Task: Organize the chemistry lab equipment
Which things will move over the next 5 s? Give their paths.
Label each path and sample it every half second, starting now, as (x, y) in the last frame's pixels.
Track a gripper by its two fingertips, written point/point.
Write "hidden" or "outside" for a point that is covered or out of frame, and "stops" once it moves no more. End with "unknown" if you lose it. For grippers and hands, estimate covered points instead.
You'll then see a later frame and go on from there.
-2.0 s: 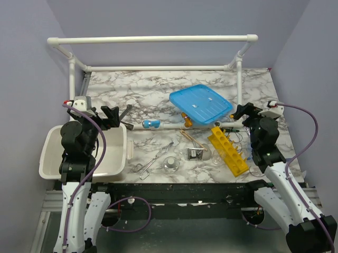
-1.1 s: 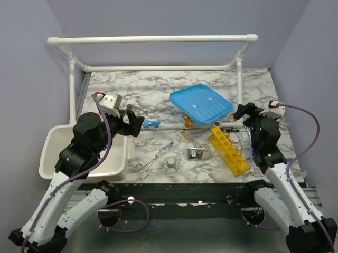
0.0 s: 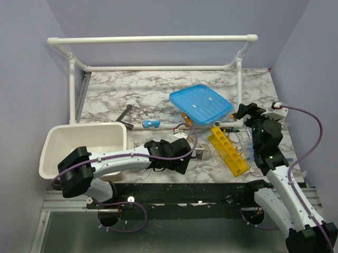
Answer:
white plastic bin: (84, 151) (84, 151) (84, 151) (84, 151) (84, 151) (84, 151) (84, 151) (84, 151) (84, 151) (91, 152) (94, 152)
robot's left gripper: (166, 161)/(183, 169) (163, 159)/(181, 166) (163, 160)/(180, 168) (164, 162)/(178, 168) (168, 153)/(182, 161) (137, 126)/(153, 132) (95, 123)/(114, 123) (98, 143)/(115, 140) (104, 141)/(120, 137) (113, 137)/(129, 134) (112, 145)/(126, 139)

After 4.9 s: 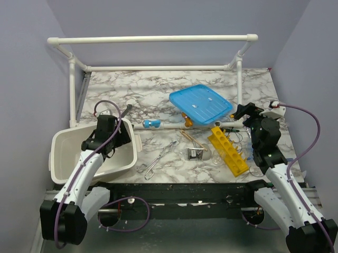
robot's left gripper: (112, 143)/(127, 137) (112, 148)/(126, 141) (113, 146)/(126, 139) (113, 146)/(126, 139) (112, 147)/(127, 138) (108, 145)/(125, 136) (96, 133)/(116, 126) (144, 123)/(164, 130) (165, 145)/(177, 151) (162, 149)/(171, 153) (162, 152)/(168, 155)

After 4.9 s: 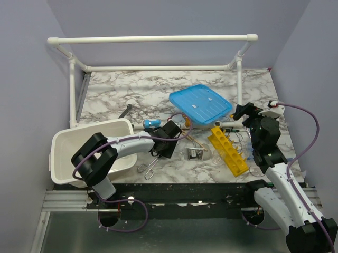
metal crucible tongs: (156, 160) (160, 160) (162, 158) (158, 143) (134, 123) (111, 130) (102, 145) (101, 153) (102, 160) stops
robot's left gripper: (162, 152)/(169, 155) (164, 153)/(167, 154) (169, 150)/(171, 152) (168, 135)/(170, 137) (134, 109)/(137, 110) (105, 123)/(109, 122) (98, 136)/(101, 135) (89, 146)/(91, 144) (92, 159)/(94, 156) (91, 160)/(93, 155) (86, 163)/(94, 147)

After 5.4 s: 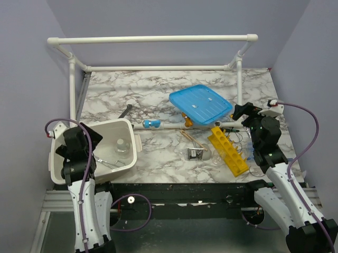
small bag of dark parts: (194, 154) (194, 154) (194, 154) (194, 154) hidden hidden hidden hidden hidden (135, 124) (114, 138)
robot's left gripper: (79, 150)/(94, 134) (91, 137)/(112, 131) (149, 123)/(167, 131) (187, 147)/(197, 161) (192, 148)/(199, 164) (194, 145)/(198, 154) (192, 148)/(196, 157) (194, 150)/(194, 150) (181, 139)/(182, 139) (134, 116)/(134, 116) (114, 138)/(114, 138)

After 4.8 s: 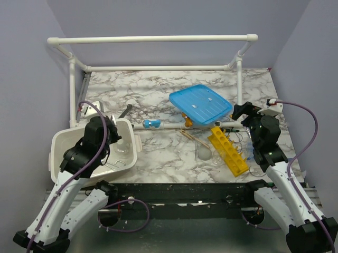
small bag of dark parts: (111, 127) (119, 154) (122, 162) (123, 162) (123, 162) hidden hidden hidden hidden hidden hidden
robot's left gripper: (115, 128)/(116, 128) (110, 142)/(120, 138) (116, 130)/(134, 129) (172, 131)/(186, 138) (196, 138)/(210, 142) (195, 143)/(209, 144) (195, 143)/(208, 143) (195, 142)/(207, 143) (196, 143)/(209, 144) (197, 148)/(210, 148) (195, 142)/(207, 142)

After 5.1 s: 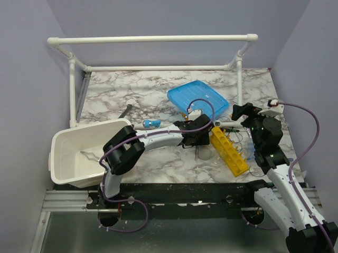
wooden test tube clamp: hidden hidden hidden hidden (189, 140) (189, 140) (188, 140) (187, 137) (163, 133) (129, 131) (113, 142)
blue plastic lid: (198, 101) (194, 95) (190, 91) (191, 95) (191, 100) stops
wire gauze with grey disc: (204, 153) (203, 155) (202, 156) (202, 156) (202, 156) (202, 156) (202, 157) (202, 159) stops
robot's left gripper: (195, 143)/(206, 142) (195, 144)/(199, 143) (194, 144)/(197, 144) (199, 147)/(200, 147) (177, 129)/(193, 136) (133, 108)/(152, 111) (107, 110)/(128, 110) (103, 111)/(124, 109) (94, 112)/(116, 108) (72, 121)/(94, 110) (71, 120)/(92, 110)
robot's right gripper: (236, 105)/(253, 110) (236, 105)/(253, 110) (235, 105)/(253, 110) (231, 106)/(248, 110) (196, 128)/(207, 125) (192, 144)/(204, 141) (189, 145)/(195, 142) (192, 145)/(192, 145) (183, 136)/(183, 136) (134, 142)/(134, 142) (117, 149)/(119, 147)

